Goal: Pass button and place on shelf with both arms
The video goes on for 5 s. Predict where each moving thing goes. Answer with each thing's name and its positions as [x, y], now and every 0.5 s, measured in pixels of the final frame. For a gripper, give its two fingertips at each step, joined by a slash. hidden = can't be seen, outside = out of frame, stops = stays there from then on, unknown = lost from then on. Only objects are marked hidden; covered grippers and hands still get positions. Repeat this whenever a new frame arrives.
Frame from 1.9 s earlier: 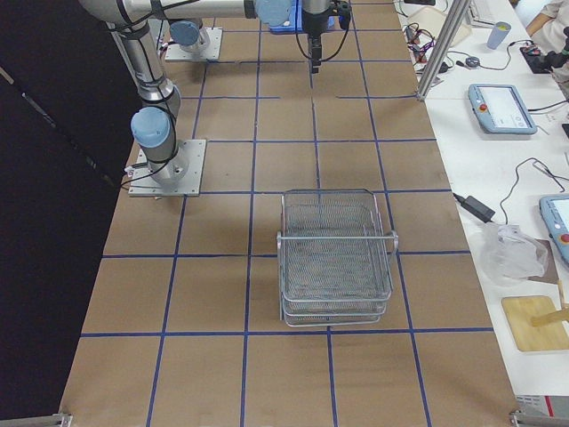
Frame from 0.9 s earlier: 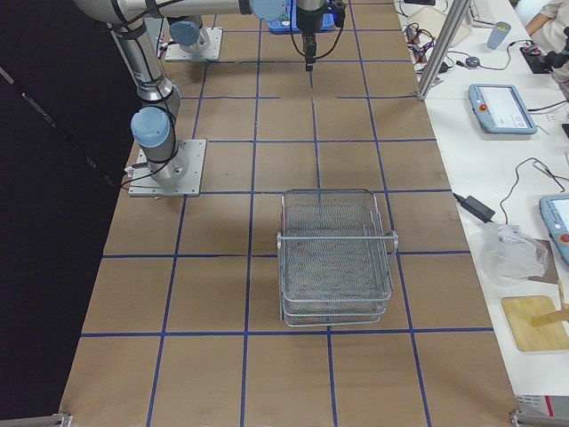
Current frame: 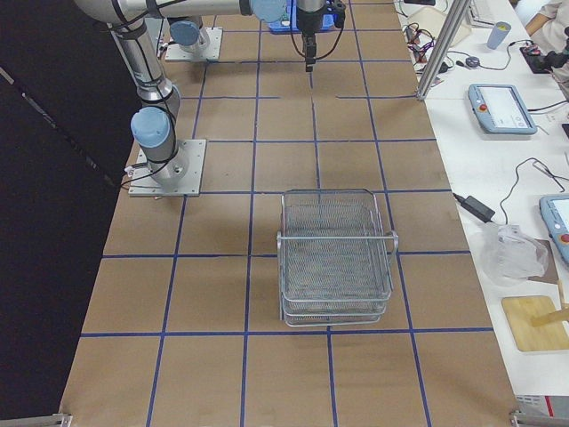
robot's left gripper: outside outside outside outside outside [309, 3]/[326, 3] [307, 10]/[324, 10] [304, 11]/[320, 10] [302, 13]/[318, 13] [304, 14]/[316, 14] [308, 12]/[315, 12]

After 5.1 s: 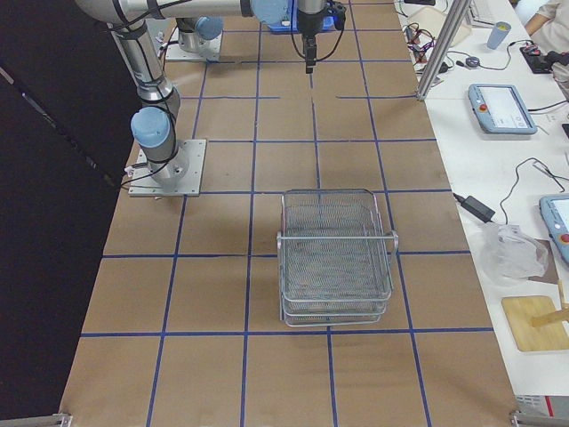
robot's left gripper: [308, 11]/[315, 11] [317, 3]/[325, 3] [324, 5]/[333, 5] [318, 20]/[328, 21] [315, 36]/[325, 37] [312, 41]/[322, 42] stops
robot's right gripper: [307, 55]/[309, 73] [307, 55]/[309, 73] [306, 55]/[310, 73] [302, 51]/[314, 69] [297, 51]/[319, 65] [294, 57]/[320, 59] [299, 57]/[324, 54] [300, 48]/[325, 49] [297, 47]/[322, 50] [299, 44]/[324, 47] [302, 45]/[326, 49]

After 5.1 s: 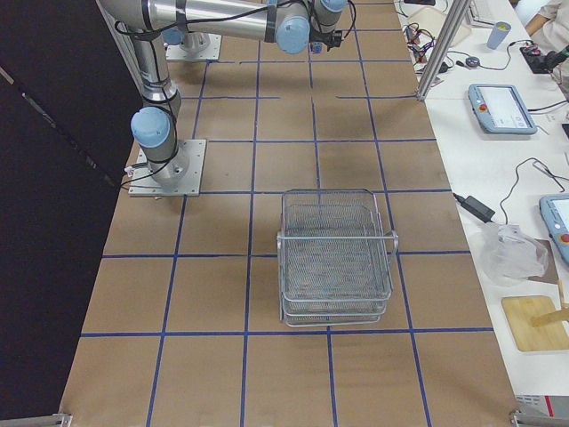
red push button with blue base: [317, 46] [317, 45] [317, 45] [321, 55] [325, 65] [330, 113] [333, 171] [329, 203] [328, 212] [327, 221] [327, 222]
robot's left gripper: [308, 41]/[319, 42] [308, 41]/[319, 42] [308, 40]/[319, 41] [306, 38]/[324, 38] [304, 35]/[328, 35] [319, 15]/[341, 15] outside outside outside outside outside
robot's right gripper: [302, 45]/[327, 49] [305, 45]/[324, 47] [308, 45]/[321, 46] [309, 45]/[321, 46] [316, 65]/[328, 67] [329, 117]/[342, 119] [325, 175]/[340, 176] [321, 203]/[335, 205] [315, 202]/[340, 206] [313, 187]/[344, 194] [313, 130]/[341, 141]

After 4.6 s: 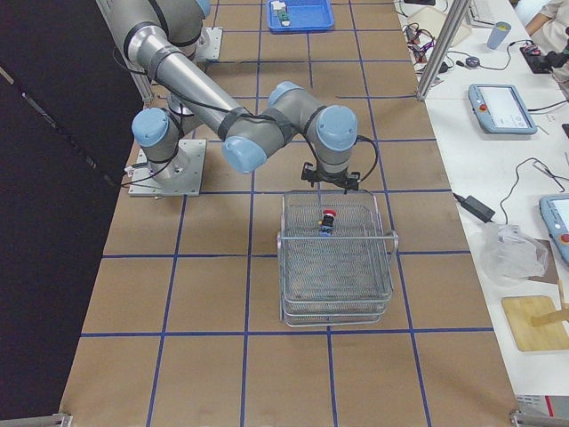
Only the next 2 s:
robot's right gripper: [314, 178]/[344, 185] [313, 116]/[341, 127] [307, 59]/[328, 72] [305, 50]/[317, 67] [306, 53]/[308, 71]

